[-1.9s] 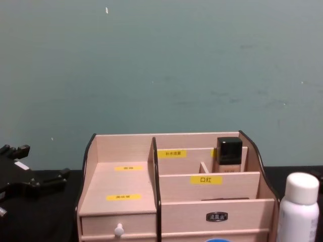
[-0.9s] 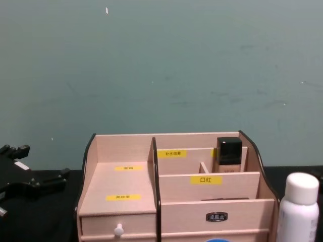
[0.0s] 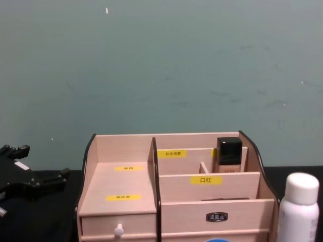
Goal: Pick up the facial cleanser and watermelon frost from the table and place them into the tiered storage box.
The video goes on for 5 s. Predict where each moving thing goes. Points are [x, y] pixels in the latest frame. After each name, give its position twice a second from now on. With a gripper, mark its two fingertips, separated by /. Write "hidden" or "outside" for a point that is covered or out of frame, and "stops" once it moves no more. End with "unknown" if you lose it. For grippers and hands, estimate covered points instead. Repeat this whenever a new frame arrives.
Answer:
white spray bottle: [298, 232] [298, 232] [298, 232] [298, 232] [298, 232] [298, 232] [298, 232] [298, 231] [298, 230] [293, 201] [278, 148]
robot's right gripper: outside outside outside [309, 221]/outside [289, 217]/[322, 198] [279, 215]/[312, 197] [274, 216]/[307, 198] [277, 213]/[303, 199] [281, 211]/[300, 201] [278, 198]/[298, 188] [264, 132]/[284, 121]

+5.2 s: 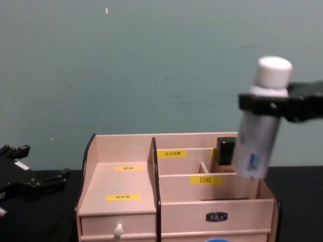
white spray bottle: [262, 117] [214, 107] [197, 112] [193, 123] [189, 134] [186, 147] [185, 156] [182, 156] stops
robot's right gripper: [245, 103]/[266, 93] [197, 92]/[218, 84] [181, 98]/[201, 89] [175, 105]/[194, 97] [172, 118]/[192, 109] [170, 134]/[188, 125] [172, 144]/[190, 135] [168, 145]/[194, 132] [175, 132]/[206, 114] [201, 150]/[235, 125] outside/[265, 208]

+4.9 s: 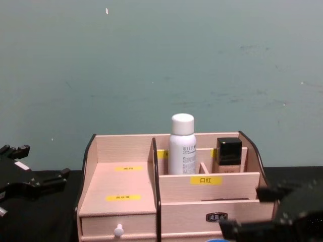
cream jar with blue lid: [216, 241] [216, 241] [216, 241] [216, 241] [216, 241] [216, 241] [216, 241] [214, 238] [194, 214] [150, 180] [130, 166]
robot's right gripper: [225, 223]/[259, 190] outside/[268, 236] outside/[248, 239] outside/[239, 239] outside/[240, 240] outside outside outside/[235, 231] [187, 210]/[214, 185] [134, 170]/[164, 147] [119, 159]/[147, 140]

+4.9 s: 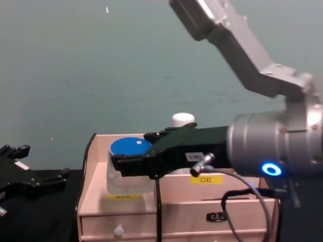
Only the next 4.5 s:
cream jar with blue lid: [131, 167] [127, 162] [124, 157] [124, 162] [124, 166] [124, 170] stops
robot's right gripper: [119, 161]/[147, 141] [116, 155]/[143, 138] [114, 150]/[141, 135] [113, 154]/[139, 139] [115, 161]/[141, 146] [114, 162]/[142, 146] [109, 151]/[146, 130] [130, 104]/[169, 82] [210, 64]/[252, 43] [282, 81]/outside

